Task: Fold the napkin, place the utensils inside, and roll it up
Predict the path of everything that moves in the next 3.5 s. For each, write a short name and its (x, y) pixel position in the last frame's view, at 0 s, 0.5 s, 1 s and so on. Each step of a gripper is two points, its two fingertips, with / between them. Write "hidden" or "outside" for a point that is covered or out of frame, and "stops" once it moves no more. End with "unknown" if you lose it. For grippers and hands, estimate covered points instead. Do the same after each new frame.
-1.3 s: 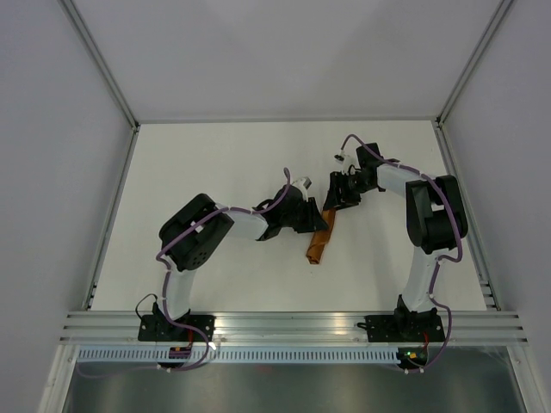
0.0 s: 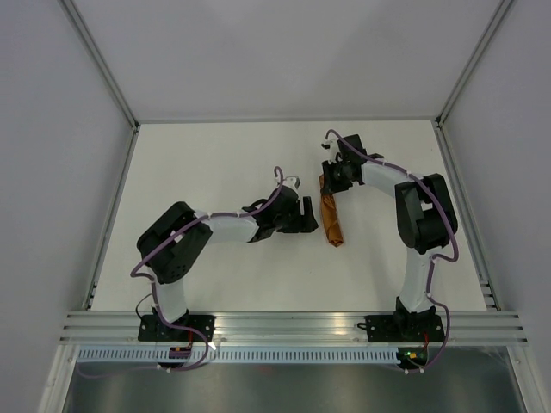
robot's left gripper: (297, 225)/(316, 225) (297, 221)/(316, 221) (319, 212)/(331, 212) (323, 215)/(325, 215) (320, 219)/(322, 219) (315, 218)/(327, 219) (314, 215)/(329, 216) (311, 206)/(330, 206)
robot's right gripper: (325, 192)/(327, 191) (325, 183)/(327, 183) (325, 183)/(328, 182) (325, 182)/(328, 181) (321, 185)/(336, 181) (318, 185)/(333, 181) (316, 185)/(331, 181) (319, 167)/(335, 165)

